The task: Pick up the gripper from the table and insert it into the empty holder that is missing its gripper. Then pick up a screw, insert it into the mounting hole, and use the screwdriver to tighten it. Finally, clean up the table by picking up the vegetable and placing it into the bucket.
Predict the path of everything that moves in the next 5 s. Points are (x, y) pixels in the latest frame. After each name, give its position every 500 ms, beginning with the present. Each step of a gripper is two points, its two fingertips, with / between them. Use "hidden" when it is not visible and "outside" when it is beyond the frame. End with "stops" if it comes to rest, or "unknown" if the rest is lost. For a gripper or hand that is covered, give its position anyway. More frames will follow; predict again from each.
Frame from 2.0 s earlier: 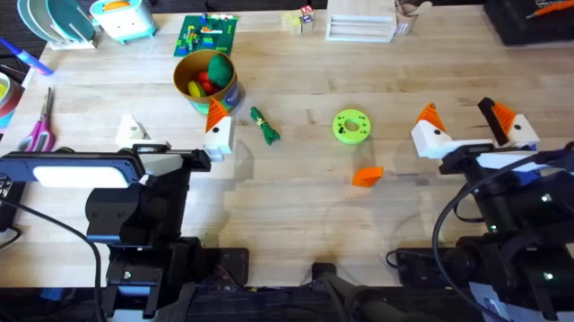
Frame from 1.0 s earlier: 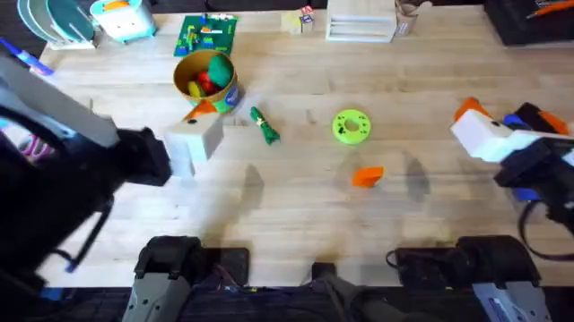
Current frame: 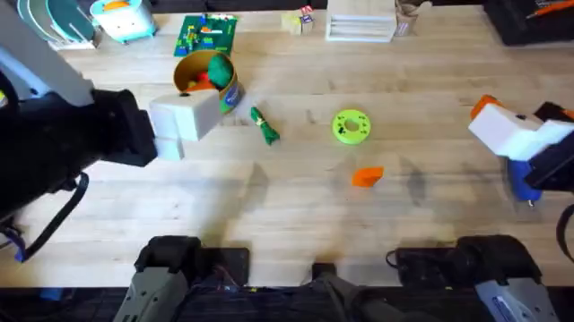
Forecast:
robot's left gripper: (139, 81)/(206, 86) (154, 100)/(216, 107) (238, 88)/(283, 121) (282, 136)/(312, 179) (299, 149)/(325, 199) (303, 146)/(330, 197) stops
robot's right gripper: (481, 101)/(538, 109) (481, 101)/(538, 109) (481, 101)/(538, 109) (481, 101)/(538, 109) (481, 101)/(538, 109) (481, 101)/(538, 109) (481, 101)/(538, 109) (481, 101)/(538, 109) (480, 95)/(533, 106) (409, 128)/(456, 120) (379, 175)/(412, 144)

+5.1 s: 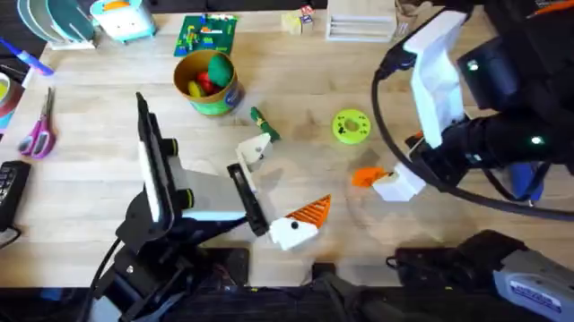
orange gripper finger: (367, 176) (367, 176) (366, 177) (360, 171) (334, 138) (297, 148) (294, 155) (289, 156) (284, 154) (278, 150) (266, 143)
robot's left gripper: (302, 148)/(330, 196) (302, 148)/(330, 196) (302, 148)/(330, 196) (302, 148)/(330, 196) (302, 148)/(330, 196) (302, 148)/(330, 196) (302, 148)/(330, 196) (302, 148)/(330, 195) (300, 145)/(329, 191) (300, 146)/(329, 192) (293, 139)/(324, 181)
robot's right gripper: (377, 178)/(408, 145) (367, 197)/(381, 158) (369, 188)/(376, 166) (372, 175)/(372, 175) (359, 119)/(359, 119) (318, 144)/(318, 144) (314, 150)/(314, 150) (312, 143)/(312, 143) (302, 146)/(302, 146) (295, 144)/(295, 144) (275, 136)/(275, 136)

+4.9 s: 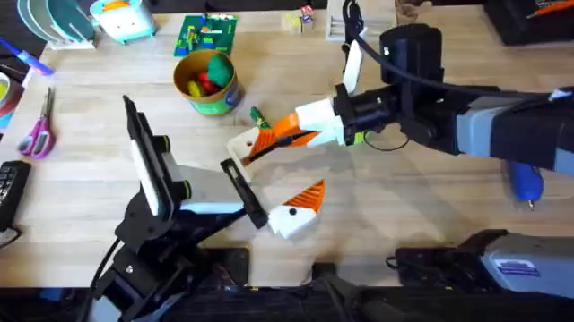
robot's right gripper: (276, 137)/(276, 137) (271, 136)/(271, 136) (273, 136)/(275, 138) (269, 139)/(275, 145) (271, 127)/(282, 138) (316, 89)/(331, 104) (338, 121)/(371, 103) (330, 139)/(348, 126) (333, 134)/(343, 125) (338, 129)/(339, 128) (341, 125)/(341, 125)

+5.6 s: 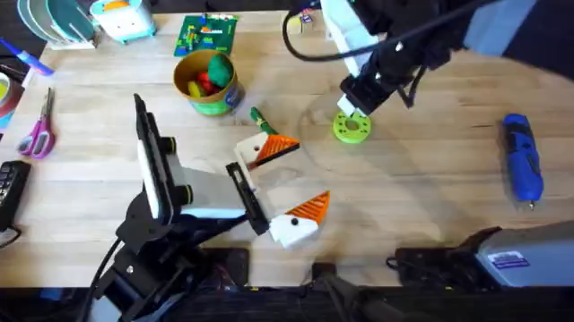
orange gripper finger: (272, 149) (272, 150) (273, 151) (274, 151) (274, 151) (274, 151) (274, 151) (274, 151) (275, 153) (279, 160) (284, 167)
robot's right gripper: (350, 106)/(350, 106) (297, 76)/(297, 76) (257, 119)/(257, 119) (248, 137)/(248, 137) (248, 136)/(248, 136) (247, 135)/(247, 135) (253, 139)/(253, 139) (252, 141)/(252, 141) (238, 155)/(275, 114) (306, 148)/(343, 96) (351, 193)/(374, 130)

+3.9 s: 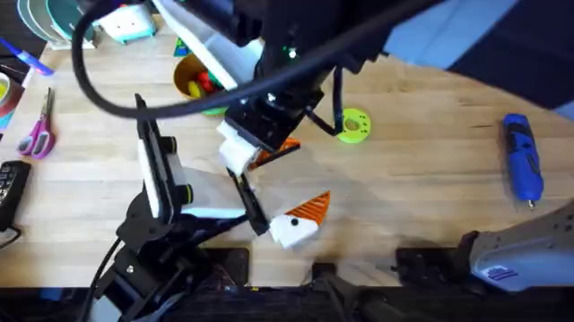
orange gripper finger: (274, 151) (278, 158) (283, 165) stops
robot's left gripper: (301, 147)/(329, 192) (301, 147)/(329, 193) (301, 147)/(329, 193) (314, 168)/(314, 168) stops
robot's right gripper: (242, 155)/(267, 125) (294, 148)/(332, 97) (336, 182)/(362, 124) (384, 196)/(408, 140) (423, 118)/(470, 107) (494, 119)/(546, 132) (528, 116)/outside (498, 143)/(545, 140) (488, 143)/(532, 144) (498, 140)/(521, 142) (512, 141)/(512, 141)

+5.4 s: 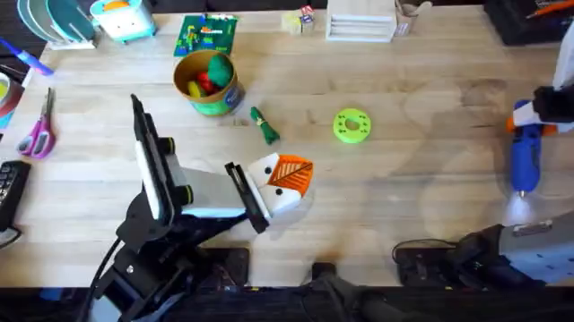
blue electric screwdriver: (526, 147) (535, 73) (457, 17) (357, 34) (300, 57) (277, 69) (270, 76) (264, 83) stops
robot's right gripper: (522, 131)/(522, 131) (561, 33)/(561, 33) outside outside outside (244, 40)/(244, 40) (242, 65)/(242, 65) stops

